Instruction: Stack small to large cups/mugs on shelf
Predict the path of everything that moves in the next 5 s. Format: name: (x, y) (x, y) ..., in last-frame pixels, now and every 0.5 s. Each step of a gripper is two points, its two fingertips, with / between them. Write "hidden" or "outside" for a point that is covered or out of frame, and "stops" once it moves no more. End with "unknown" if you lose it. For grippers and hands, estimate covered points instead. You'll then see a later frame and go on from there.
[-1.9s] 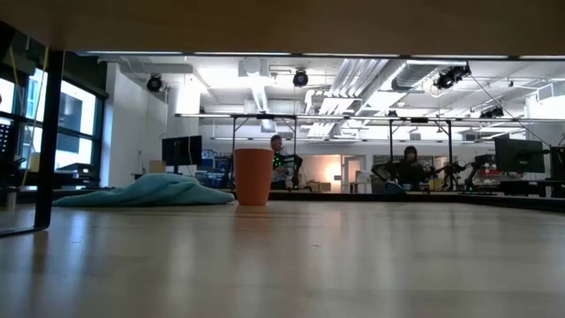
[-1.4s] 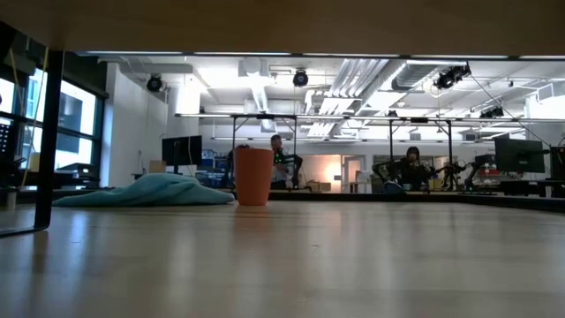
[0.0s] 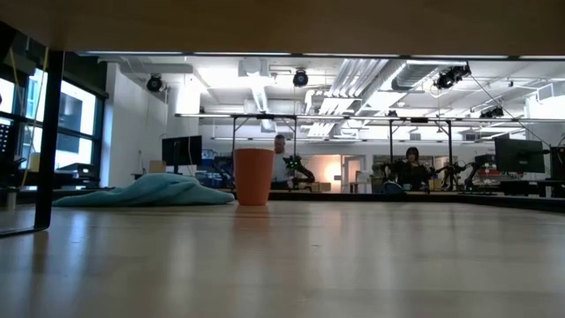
left gripper: outside outside outside (257, 57)/(260, 57) (254, 85)/(257, 84) (245, 101)/(248, 100) (239, 123)/(242, 122) (235, 130)/(237, 129) (238, 122)/(241, 122) (246, 117)/(248, 117) (253, 112)/(256, 112)

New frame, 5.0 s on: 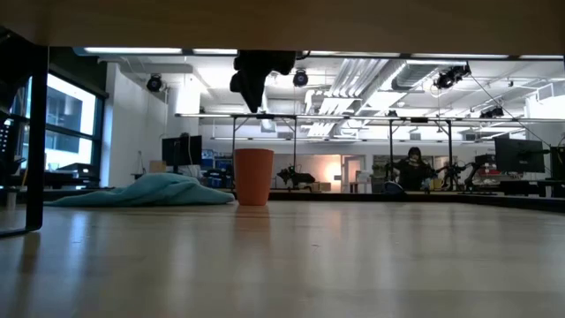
left gripper: (253, 112)/(256, 112) (235, 96)/(238, 96) (225, 93)/(229, 91) (227, 107)/(233, 103) (228, 122)/(237, 116) outside outside outside outside outside (236, 119)/(240, 120)

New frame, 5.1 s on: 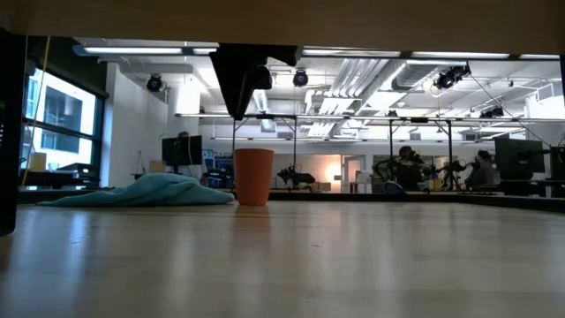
right gripper: outside outside outside (324, 63)/(313, 51) (302, 63)/(292, 47) (281, 62)/(272, 43) (273, 77)/(262, 59) (266, 110)/(256, 99) (258, 128)/(256, 122) (250, 141)/(257, 139) (249, 147)/(258, 145)

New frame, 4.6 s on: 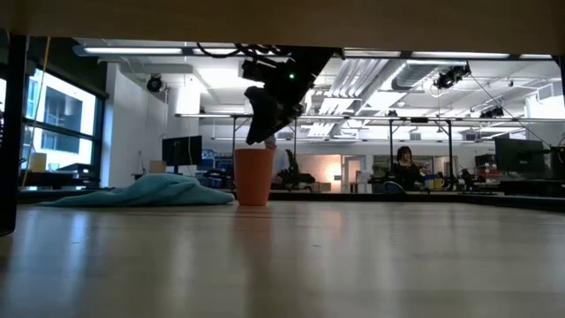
orange cup: (253, 177) (252, 176) (251, 175) (250, 175) (248, 176) (257, 176) (260, 170) (261, 164) (259, 158) (263, 166) (267, 173)
right gripper: (249, 144)/(257, 142) (249, 148)/(258, 146) (250, 151)/(259, 149) (250, 153)/(260, 150) (251, 153)/(259, 152) (253, 154)/(257, 153) (254, 146)/(257, 145) (256, 135)/(258, 134) (255, 125)/(258, 125) (259, 135)/(261, 134) (261, 142)/(265, 141)

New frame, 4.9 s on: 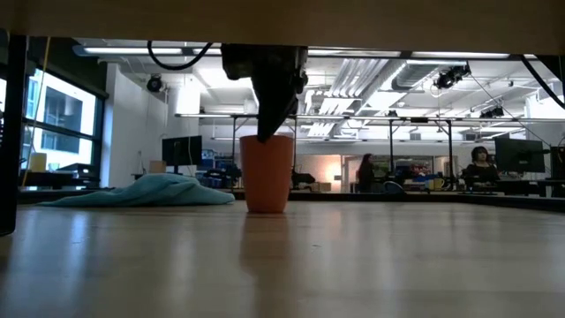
orange cup: (267, 173) (267, 173) (267, 173) (267, 173) (267, 173) (267, 173) (267, 173) (268, 172) (313, 169) (318, 172) (317, 172)
left gripper: outside outside outside (185, 75)/(192, 64) (204, 90)/(211, 80) (236, 116)/(245, 107) (240, 133)/(251, 125) (250, 141)/(261, 133) (256, 148)/(267, 140) (269, 136)/(281, 127) (285, 130)/(295, 122)

